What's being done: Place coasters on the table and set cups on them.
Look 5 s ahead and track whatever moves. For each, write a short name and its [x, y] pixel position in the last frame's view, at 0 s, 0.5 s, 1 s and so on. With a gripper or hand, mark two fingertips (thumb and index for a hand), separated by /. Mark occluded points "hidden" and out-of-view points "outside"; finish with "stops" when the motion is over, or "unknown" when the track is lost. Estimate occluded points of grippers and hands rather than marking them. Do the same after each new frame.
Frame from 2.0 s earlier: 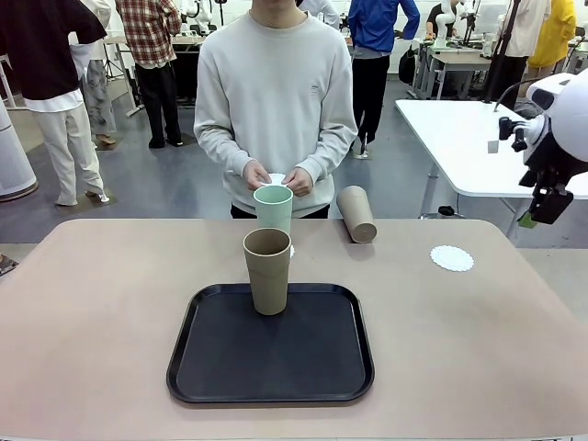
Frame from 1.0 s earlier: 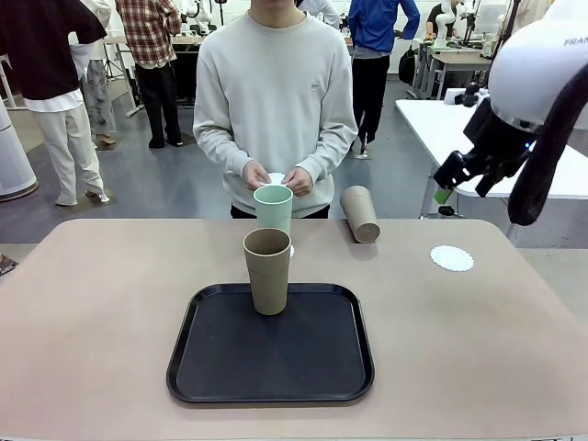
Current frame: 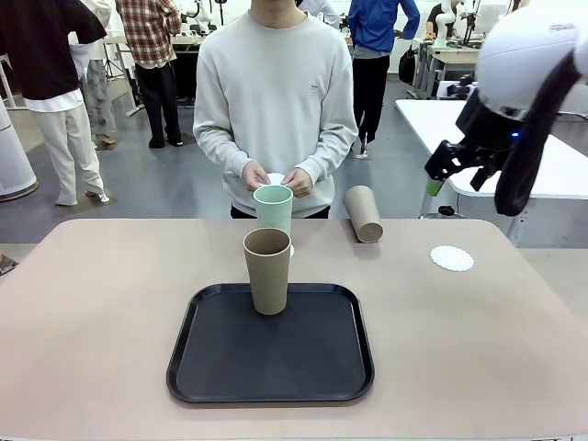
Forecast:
robot's right gripper: [474, 188]/[433, 192] [404, 191]/[367, 194] [388, 171]/[353, 169] [387, 173]/[352, 171] [388, 196]/[355, 194] [385, 201]/[352, 198] [384, 209]/[352, 207] [382, 214]/[350, 212] [381, 214]/[350, 212] [382, 220]/[351, 218] [374, 226]/[359, 225]

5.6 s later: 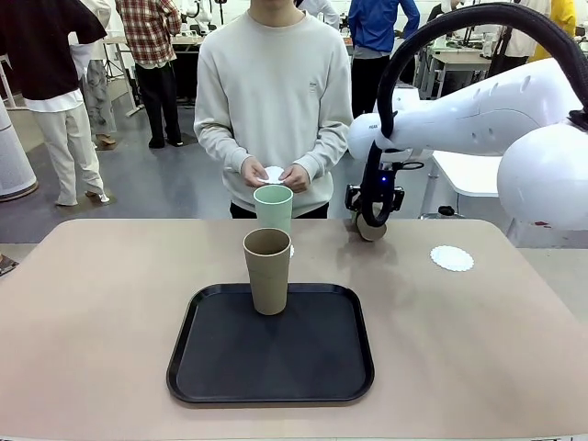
brown plastic cup: [368, 213] [394, 178] [416, 150] [421, 149] [426, 147] [435, 136] [451, 124] [460, 145] [469, 167] [476, 184] [476, 187]
robot's right gripper: [378, 223]/[361, 222] [392, 191]/[365, 189] [445, 163]/[414, 158] [461, 172]/[428, 167] [438, 165]/[415, 159] [438, 153]/[441, 154] [437, 139]/[459, 139] [440, 134]/[457, 138] [440, 174]/[454, 186] [468, 191]/[481, 206] [463, 193]/[477, 206]

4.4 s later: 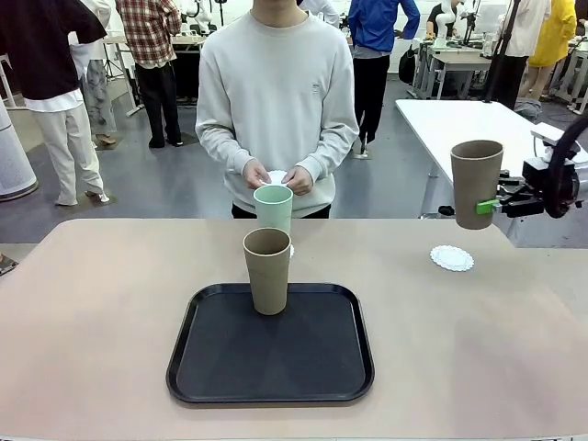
brown plastic cup: [476, 184] [476, 187] [476, 189] [469, 201] [459, 216] [458, 219] [457, 221] [457, 222] [459, 225] stops
robot's right gripper: [463, 192]/[477, 207] [465, 193]/[477, 206] [464, 194]/[478, 206] [452, 210]/[466, 227] [448, 220]/[461, 239] [448, 228]/[459, 245] [446, 225]/[456, 241] [446, 226]/[457, 241] [447, 230]/[458, 244] [449, 230]/[461, 246] [451, 232]/[463, 248]

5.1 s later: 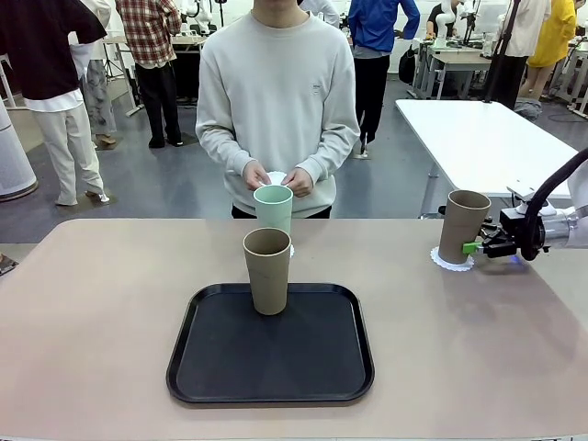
robot's right gripper: [452, 231]/[464, 248] [459, 231]/[470, 247] [464, 231]/[474, 246] [474, 225]/[486, 238] [492, 220]/[491, 231] [503, 219]/[482, 227] [494, 215]/[464, 218] [496, 211]/[464, 214] [496, 211]/[464, 214] [496, 210]/[464, 212] outside

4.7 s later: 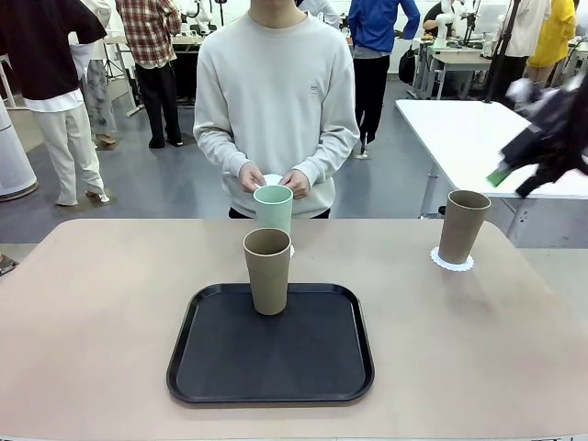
white scalloped coaster: [273, 183] [273, 185] [274, 186] [214, 214] [154, 241] [106, 263] stops
hand on the left: [265, 185]/[260, 188] [264, 186]/[260, 190] [266, 186]/[261, 191] [206, 211]/[199, 213] [147, 236]/[137, 234] [100, 258]/[86, 252] [149, 234]/[139, 232] [252, 178]/[254, 188] [270, 179]/[266, 188] [268, 184]/[263, 193] [256, 209]/[252, 218]
hand on the right: [279, 184]/[285, 187] [280, 185]/[286, 188] [282, 186]/[287, 189] [275, 176]/[275, 183] [269, 167]/[264, 177] [263, 160]/[254, 173] [258, 160]/[249, 175] [249, 163]/[243, 176] [251, 167]/[244, 178] [257, 174]/[252, 185] [287, 208]/[288, 218]
robot's left gripper: outside outside outside outside outside outside outside outside outside [36, 202]/[56, 181] [103, 276]/[122, 247]
robot's right gripper: [516, 198]/[488, 188] outside outside outside stops

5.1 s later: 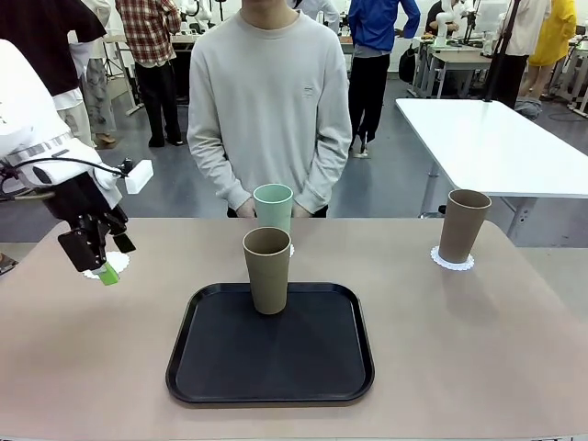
hand on the left: [254, 214]/[250, 223] [229, 220]/[224, 229] stops
hand on the right: [293, 215]/[296, 224] [332, 216]/[334, 226] stops
robot's left gripper: [111, 280]/[128, 250] [116, 272]/[133, 244] [139, 255]/[156, 240] [170, 253]/[175, 234] [193, 267]/[194, 243] [195, 271]/[198, 247] [208, 282]/[216, 257] [224, 277]/[228, 251] [224, 279]/[230, 254] [236, 285]/[243, 260] [242, 288]/[250, 262]

